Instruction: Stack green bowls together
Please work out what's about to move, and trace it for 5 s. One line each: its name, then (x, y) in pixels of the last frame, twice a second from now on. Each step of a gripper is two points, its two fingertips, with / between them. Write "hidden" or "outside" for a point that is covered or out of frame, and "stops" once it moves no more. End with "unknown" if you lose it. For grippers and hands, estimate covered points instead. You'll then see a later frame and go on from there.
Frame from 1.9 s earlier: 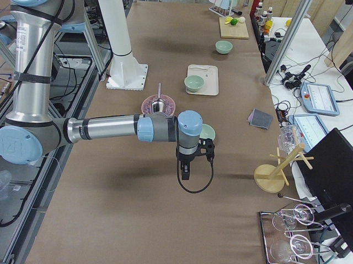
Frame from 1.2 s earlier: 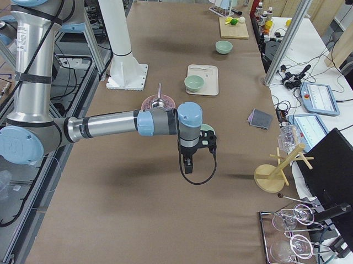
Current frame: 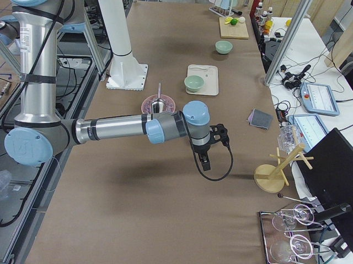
light green bowl: (224, 47) (224, 47) (224, 47) (224, 47) (224, 48) (222, 49) (216, 52) (210, 54) (204, 58) (200, 66) (195, 74)
robot's left gripper: outside (223, 12)/(220, 17) (223, 31)/(220, 37) (224, 40)/(222, 46) (223, 44)/(222, 46) (223, 44)/(223, 44) (221, 41)/(221, 42) (211, 44)/(211, 45) (199, 55)/(199, 55) (192, 65)/(192, 65) (190, 71)/(190, 71)

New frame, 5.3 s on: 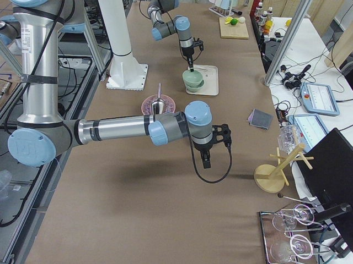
robot's left gripper: (191, 72)/(191, 73) (191, 74)/(191, 74) (192, 76)/(192, 77) (192, 76)/(192, 77) (193, 76)/(193, 77) (193, 76)/(193, 77) (193, 76)/(193, 77) (193, 76)/(193, 77) (193, 71)/(194, 76) (196, 56)/(195, 61) (203, 26)/(200, 32)
robot's right gripper: (205, 147)/(207, 165) (205, 147)/(207, 165) (205, 147)/(207, 165) (205, 147)/(207, 165) (205, 147)/(207, 165) (204, 147)/(207, 165) (204, 147)/(207, 165) (205, 147)/(207, 165) (205, 147)/(208, 165) (206, 144)/(208, 162) (205, 133)/(205, 150)

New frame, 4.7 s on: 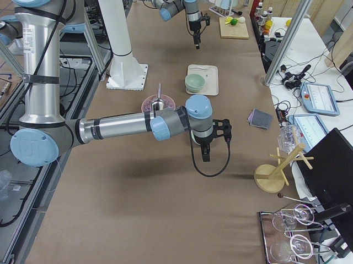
light green bowl: (203, 135) (203, 135) (203, 135) (203, 135) (203, 135) (203, 135) (203, 135) (203, 135) (203, 136) (207, 131) (215, 120)
robot's left gripper: (197, 47)/(196, 53) (207, 16)/(203, 22) outside/(205, 1) outside stops
robot's right gripper: (206, 141)/(208, 159) (204, 130)/(204, 146) (202, 127)/(202, 142) (203, 126)/(205, 141) (205, 133)/(207, 147) (203, 136)/(204, 149) (201, 139)/(202, 147) (201, 140)/(201, 148) (200, 142)/(201, 149) (202, 144)/(202, 145) (214, 132)/(215, 133)

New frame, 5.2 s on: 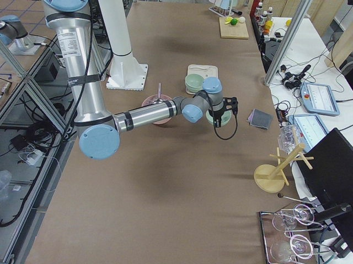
light green bowl: (218, 116) (225, 93) (217, 78) (206, 72) (202, 75) (197, 78) (195, 79) stops
robot's right gripper: (219, 126)/(219, 127) (226, 101)/(226, 102) (215, 81)/(215, 82) (203, 77)/(203, 77) (196, 79)/(196, 80) (196, 84)/(196, 84) stops

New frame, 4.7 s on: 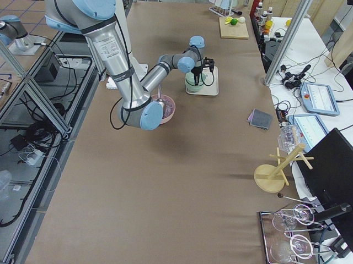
robot's right gripper: (196, 85)/(196, 85) (196, 86)/(196, 87) (196, 86)/(196, 87) (195, 87)/(195, 87) (195, 87)/(195, 88) (196, 81)/(196, 88) (202, 73)/(202, 84) (211, 83)/(211, 95) (214, 108)/(214, 121) (208, 137)/(208, 152) (187, 167)/(188, 185)

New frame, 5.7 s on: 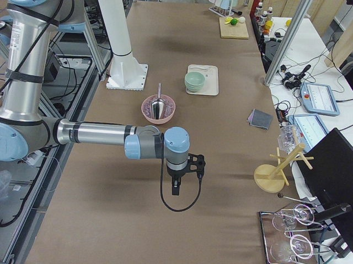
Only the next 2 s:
robot's right gripper: (178, 173)/(177, 192) (173, 170)/(171, 189) stops

